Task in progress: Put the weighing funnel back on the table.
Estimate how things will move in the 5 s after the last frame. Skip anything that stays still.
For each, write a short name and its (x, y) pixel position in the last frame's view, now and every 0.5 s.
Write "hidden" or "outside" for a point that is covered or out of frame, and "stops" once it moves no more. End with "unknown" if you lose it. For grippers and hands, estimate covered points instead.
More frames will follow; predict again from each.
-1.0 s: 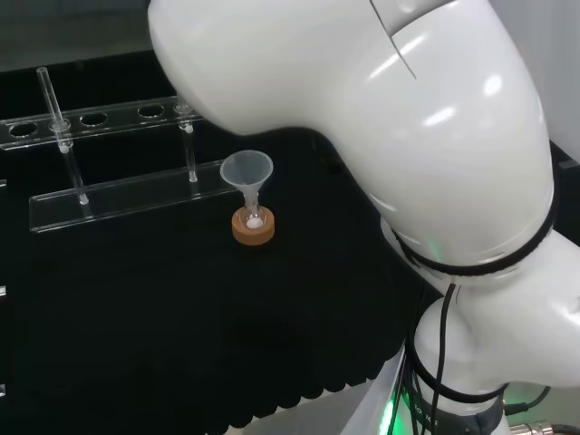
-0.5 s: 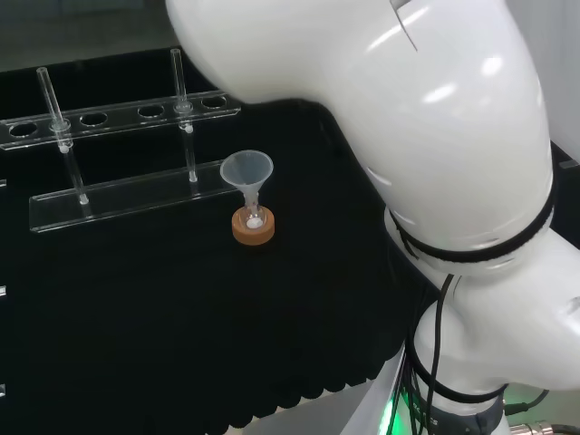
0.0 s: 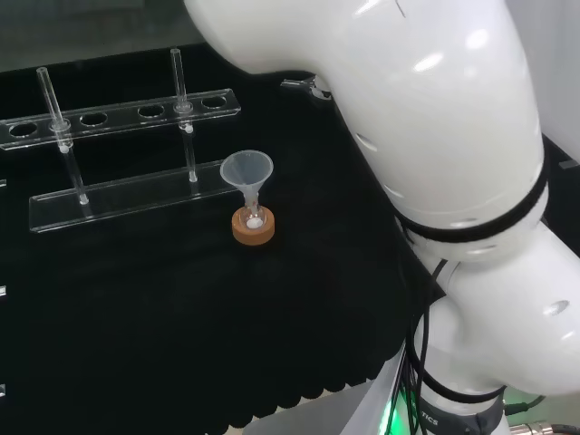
robot's hand: (337, 94) (345, 98) (336, 111) (327, 128) (329, 138) (327, 152) (327, 152) (321, 154) (320, 156) (314, 156) (305, 144)

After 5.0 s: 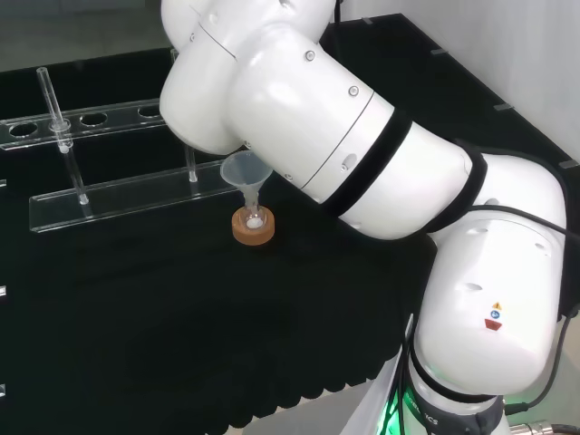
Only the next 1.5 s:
robot's hand: (305, 144) (306, 134) (301, 107) (288, 92)

